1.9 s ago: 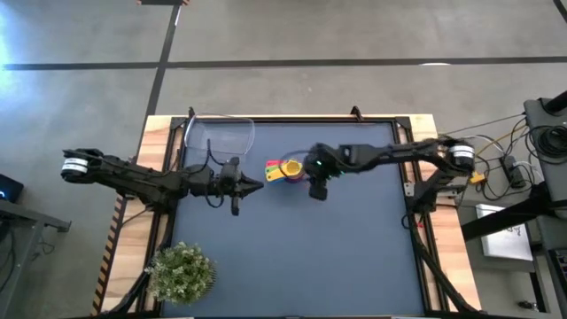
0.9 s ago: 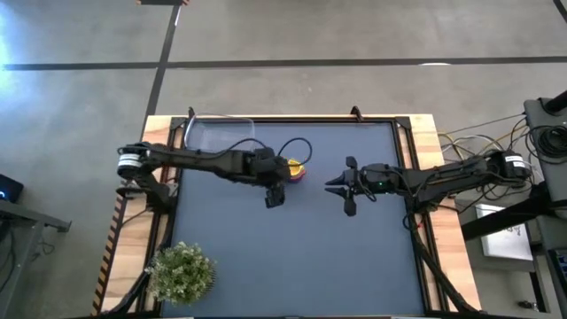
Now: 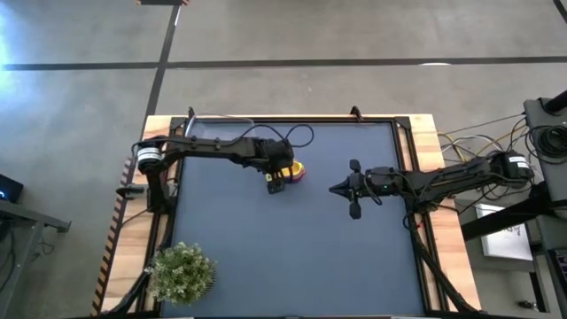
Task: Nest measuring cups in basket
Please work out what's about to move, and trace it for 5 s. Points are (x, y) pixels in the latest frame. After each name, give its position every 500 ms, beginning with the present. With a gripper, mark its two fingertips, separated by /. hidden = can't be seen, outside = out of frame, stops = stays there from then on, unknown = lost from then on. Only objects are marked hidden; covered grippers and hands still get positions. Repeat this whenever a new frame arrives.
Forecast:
robot's left gripper: (279, 163)/(283, 180) (276, 162)/(280, 180) (280, 166)/(282, 181) (283, 163)/(285, 177) (288, 165)/(288, 179) (286, 160)/(286, 179) (287, 159)/(284, 180) (290, 160)/(285, 180) (291, 163)/(285, 181) (288, 166)/(284, 180) (283, 174)/(281, 181)

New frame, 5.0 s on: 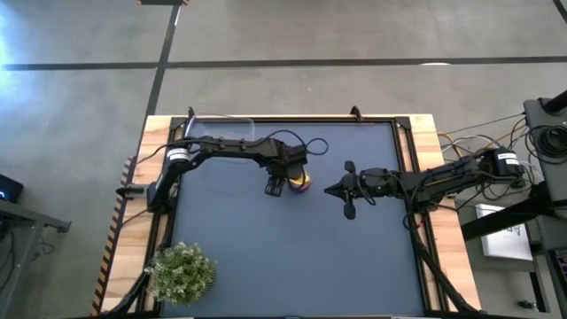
yellow measuring cup: (293, 175) (293, 175) (291, 173) (287, 171) (283, 169) stops
stack of blue, green, red and purple measuring cups: (295, 180) (295, 180) (289, 179) (287, 182) (284, 184) (288, 188) (290, 189) (293, 190) (296, 187) (299, 186) (302, 190)
robot's right gripper: (324, 190)/(324, 190) (324, 189)/(324, 189) (324, 189)/(324, 189) (325, 189)/(325, 189) (325, 188)/(325, 188) (316, 188)/(317, 182) (297, 194)/(299, 179) (296, 197)/(296, 186) (297, 194)/(297, 192) (303, 191)/(303, 189) (309, 198)/(309, 195)

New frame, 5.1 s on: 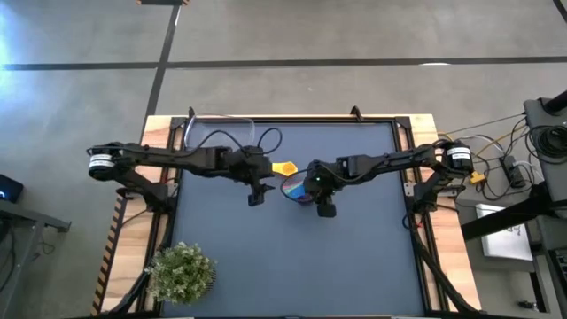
yellow measuring cup: (282, 168) (282, 168) (282, 168) (282, 168) (282, 167) (287, 161) (294, 164) (298, 175) (301, 186) stops
robot's left gripper: (274, 177)/(275, 187) (278, 176)/(278, 186) (283, 168)/(285, 178) (278, 159)/(279, 175) (276, 159)/(276, 170) (277, 158)/(278, 159) (285, 166)/(285, 166) (291, 180)/(291, 180) (291, 184)/(291, 184) (293, 187)/(293, 187) (293, 191)/(293, 191)
robot's right gripper: (309, 199)/(308, 193) (312, 200)/(311, 190) (330, 196)/(328, 185) (339, 199)/(336, 188) stops

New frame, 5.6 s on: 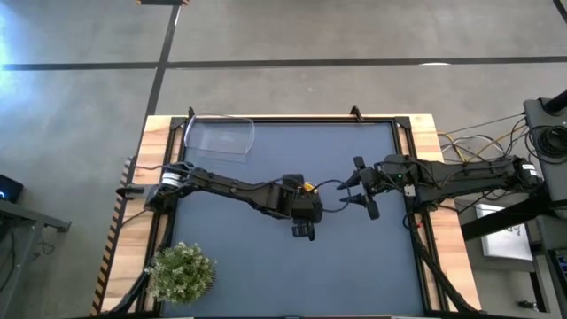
robot's left gripper: (305, 198)/(307, 208) (310, 191)/(312, 200) (285, 176)/(289, 183) (281, 176)/(284, 181) (277, 174)/(281, 178) (278, 177)/(282, 182) (276, 185)/(280, 189) (270, 185)/(274, 190) (284, 188)/(287, 194) (288, 185)/(294, 196) (290, 188)/(299, 206)
robot's right gripper: (341, 198)/(338, 188) (339, 196)/(338, 187) (326, 206)/(324, 196) (309, 221)/(308, 219) (295, 215)/(295, 214) (293, 213)/(293, 213) (291, 210)/(291, 210) (292, 218)/(292, 218) (323, 210)/(323, 210) (353, 194)/(353, 194) (350, 195)/(350, 195)

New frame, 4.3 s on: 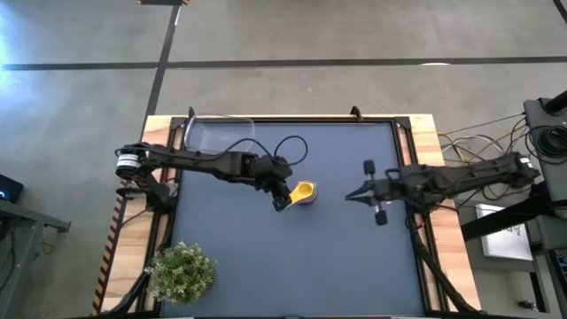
yellow measuring cup: (299, 193) (299, 193) (299, 193) (298, 193) (297, 193) (297, 192) (295, 190) (296, 188) (296, 187) (284, 176) (257, 148)
stack of blue, green, red and purple measuring cups: (302, 197) (302, 197) (302, 197) (302, 196) (302, 195) (302, 194) (300, 193) (298, 191) (297, 191) (285, 181) (261, 153)
robot's left gripper: (286, 184)/(290, 192) (290, 188)/(297, 204) (287, 190)/(296, 209) (285, 193)/(294, 210) (288, 195)/(294, 206) (289, 196)/(292, 203) (287, 192)/(290, 199) (284, 190)/(286, 197) (282, 192)/(285, 198) (274, 183)/(277, 189) (252, 160)/(255, 166)

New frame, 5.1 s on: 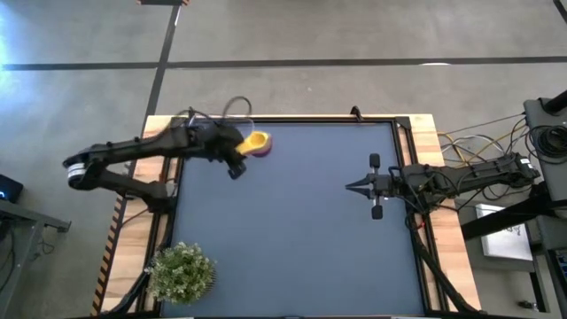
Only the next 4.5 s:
yellow measuring cup: (252, 142) (229, 128) (228, 132) (228, 135) (225, 137) stops
stack of blue, green, red and purple measuring cups: (255, 147) (234, 133) (233, 137) (231, 142) stops
robot's left gripper: (245, 153)/(248, 158) (223, 136)/(227, 141) (218, 138)/(221, 143) (220, 142)/(223, 147) (215, 143)/(219, 149) (211, 138)/(216, 144) (225, 124)/(228, 128) (229, 160)/(229, 160) (221, 168)/(221, 168) (217, 178)/(217, 178)
robot's right gripper: (348, 186)/(348, 186) (348, 185)/(348, 185) (347, 182)/(347, 182) (342, 181)/(342, 181) (340, 182)/(340, 181) (340, 181)/(340, 181) (346, 184)/(346, 184) (359, 176)/(359, 176) (367, 167)/(367, 167) (366, 172)/(366, 171)

